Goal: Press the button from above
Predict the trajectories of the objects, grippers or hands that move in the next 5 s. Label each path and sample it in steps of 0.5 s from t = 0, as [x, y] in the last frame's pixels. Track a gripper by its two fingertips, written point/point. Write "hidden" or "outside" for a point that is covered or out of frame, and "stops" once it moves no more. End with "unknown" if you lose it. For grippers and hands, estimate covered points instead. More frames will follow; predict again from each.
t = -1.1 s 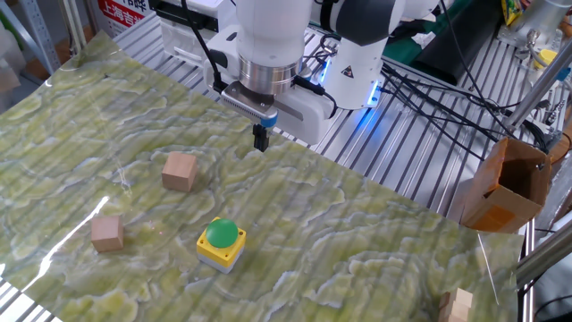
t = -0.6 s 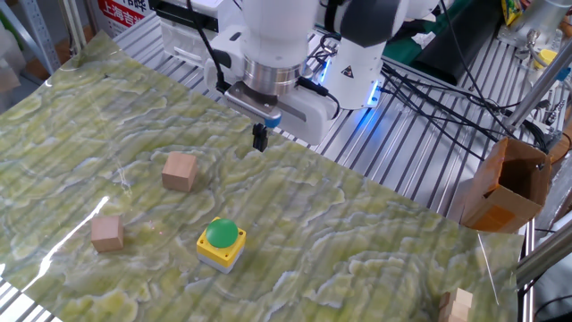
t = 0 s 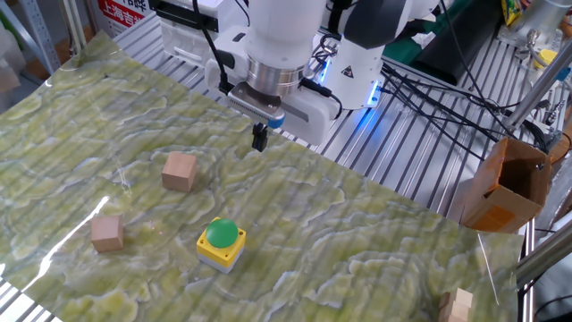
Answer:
gripper: [258, 149]/[258, 149] [258, 152]/[258, 152] [240, 170]/[240, 170] [232, 172]/[232, 172] [232, 167]/[232, 167] [232, 151]/[232, 151] [232, 149]/[232, 149] [232, 169]/[232, 169] [230, 181]/[230, 181] stops

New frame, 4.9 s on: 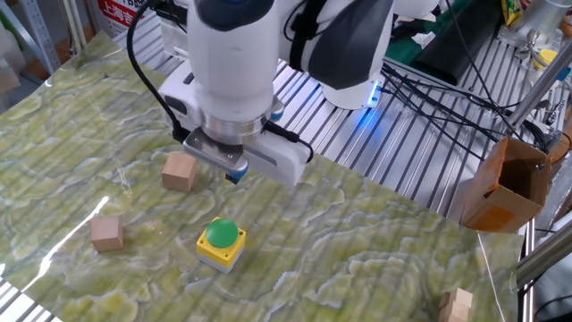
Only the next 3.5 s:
gripper: [233, 180]/[233, 180] [230, 185]/[230, 185] [226, 206]/[226, 206] [225, 221]/[225, 221] [223, 232]/[223, 232] [221, 236]/[221, 236] [222, 225]/[222, 225] [222, 200]/[222, 200]

